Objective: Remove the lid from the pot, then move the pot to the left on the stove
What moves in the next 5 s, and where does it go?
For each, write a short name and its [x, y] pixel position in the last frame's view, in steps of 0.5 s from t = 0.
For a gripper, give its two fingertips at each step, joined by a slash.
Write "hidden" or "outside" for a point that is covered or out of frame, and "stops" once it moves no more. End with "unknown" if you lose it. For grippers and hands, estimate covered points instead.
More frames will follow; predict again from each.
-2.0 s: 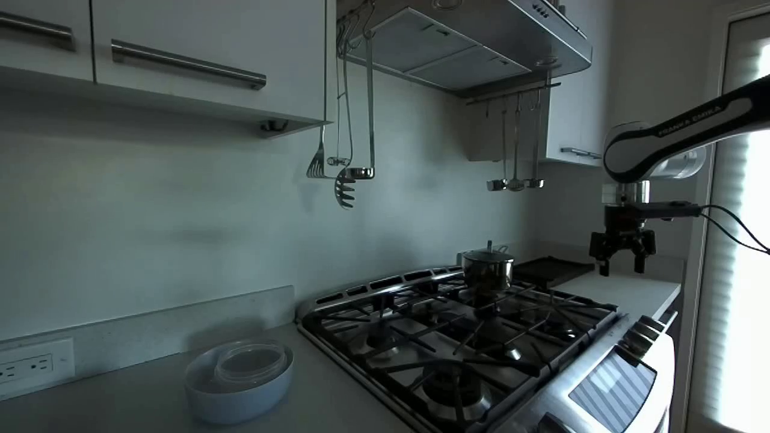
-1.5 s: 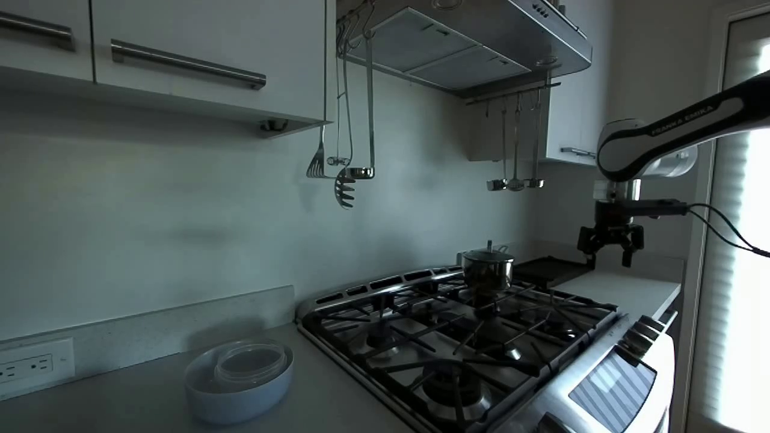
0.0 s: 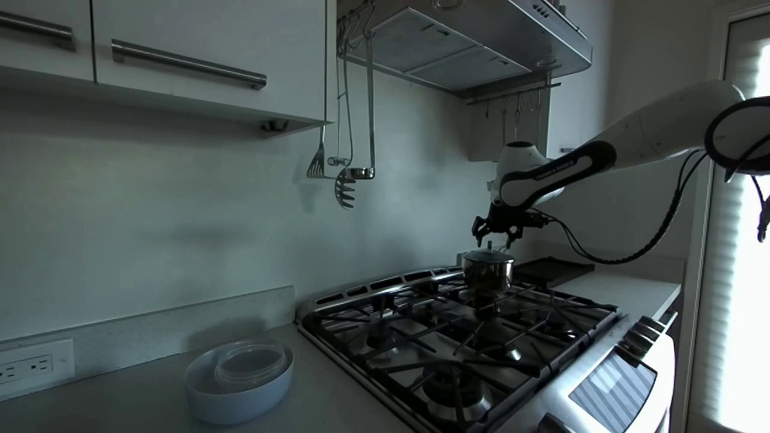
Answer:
glass pot lid: [487, 255] [487, 255] [487, 255] [487, 255] [487, 255] [489, 252] [494, 244] [498, 237] [510, 237] [539, 243] [554, 258]
gripper: [505, 247]/[479, 246] [504, 246]/[478, 245] [503, 242]/[477, 241] [497, 246]/[479, 245] [491, 245]/[486, 244] [491, 244]/[487, 244] [494, 232]/[490, 232] [498, 225]/[494, 224] [511, 225]/[507, 224] [540, 231]/[535, 230] [554, 246]/[550, 246]

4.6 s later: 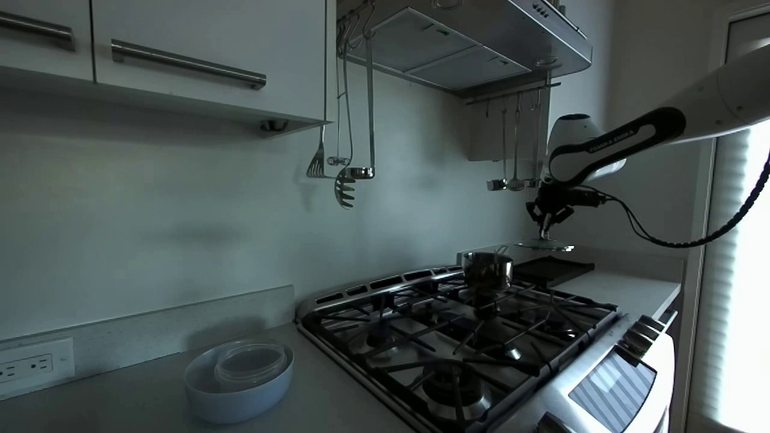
glass pot lid: [545, 244] [556, 261] [561, 274] [571, 286] [568, 297] [563, 302] stops
gripper: [544, 232]/[540, 232] [556, 249]/[552, 249] [558, 259]/[553, 258] [577, 273]/[571, 273] [570, 284]/[565, 283] [565, 290]/[560, 289] [563, 292]/[558, 291] [565, 293]/[548, 288] [556, 270]/[526, 263] [522, 259]/[495, 254] [499, 253]/[477, 252]

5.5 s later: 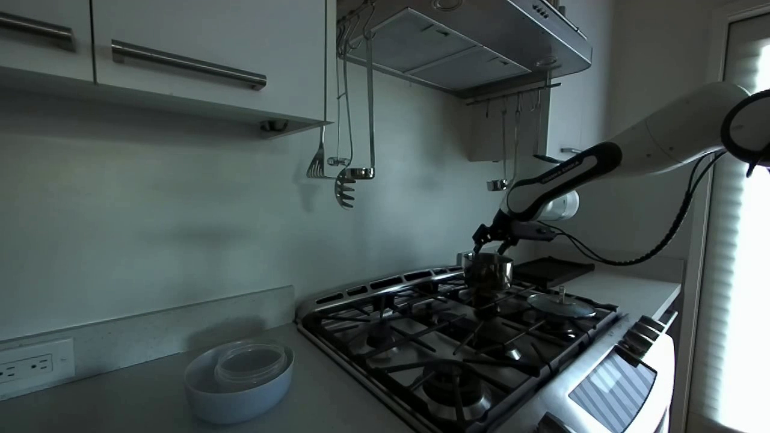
stainless steel pot: [487, 272] [487, 272] [487, 272] [486, 272] [481, 272] [478, 273] [475, 274] [473, 276] [471, 278] stops
gripper: [497, 253]/[475, 252] [486, 259]/[468, 261] [480, 259]/[464, 264] [471, 265]/[463, 268] [467, 267]/[466, 267] [466, 267]/[465, 267] [458, 267]/[457, 268] [455, 268]/[454, 268] [452, 268]/[450, 269] [446, 270]/[444, 270] [444, 270]/[442, 270]

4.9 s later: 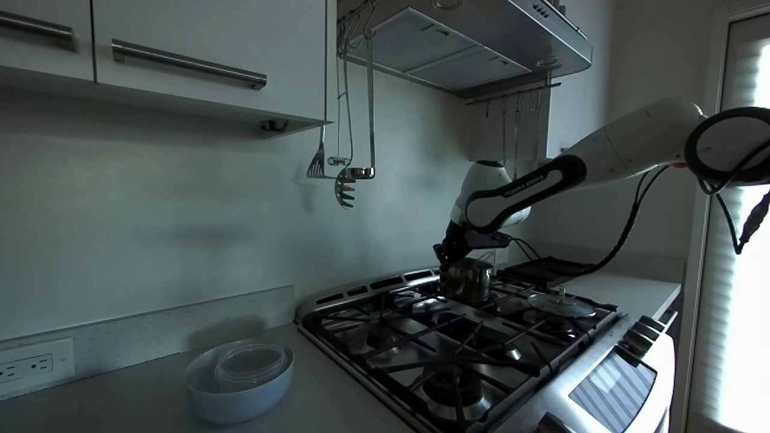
stainless steel pot: [466, 280] [465, 280] [461, 279] [452, 283] [443, 286] [434, 288] [421, 290] [411, 291] stops
gripper: [444, 270]/[442, 270] [444, 270]/[442, 270] [437, 267]/[435, 267] [430, 271]/[428, 271] [423, 281]/[421, 282] [411, 281]/[409, 282] [397, 282]/[395, 283] [386, 282]/[383, 283] stops

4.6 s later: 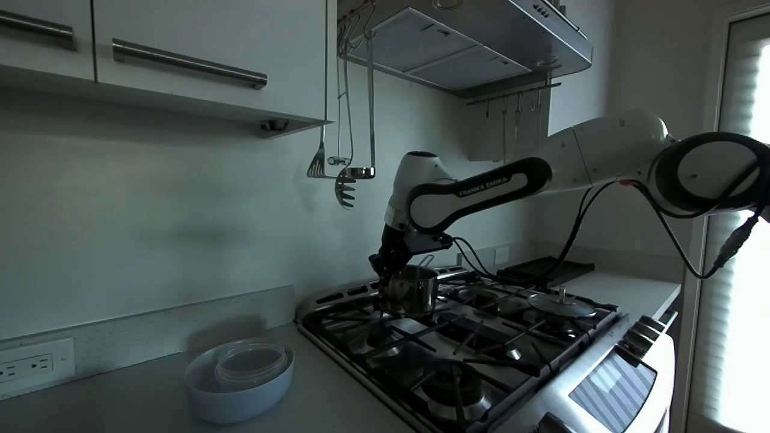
gripper: [384, 283]/[382, 284] [382, 285]/[379, 285] [376, 286]/[374, 287] [375, 288]/[373, 289] [377, 295]/[367, 297] [385, 285]/[360, 289] [389, 265]/[363, 271] [394, 271]/[376, 275] [391, 281]/[388, 282] [381, 283]/[380, 283] [379, 285]/[379, 285]

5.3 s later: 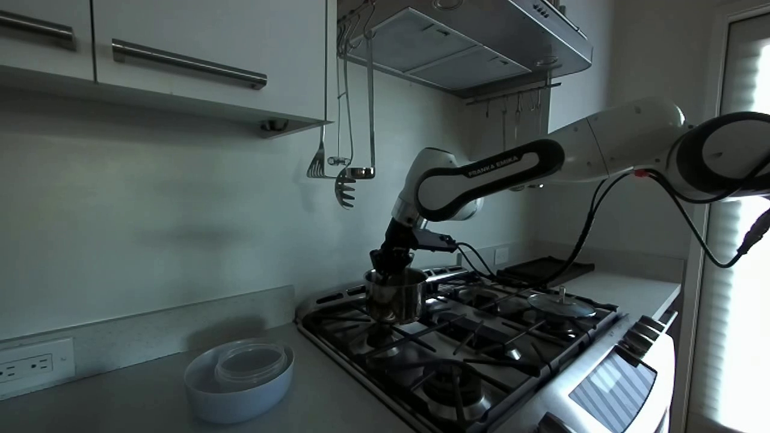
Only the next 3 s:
gripper: [379, 285]/[379, 285] [371, 289]/[370, 289] [386, 282]/[377, 283] [405, 256]/[388, 262] [418, 234]/[408, 242] [440, 215]/[434, 223] [451, 210]/[447, 219]

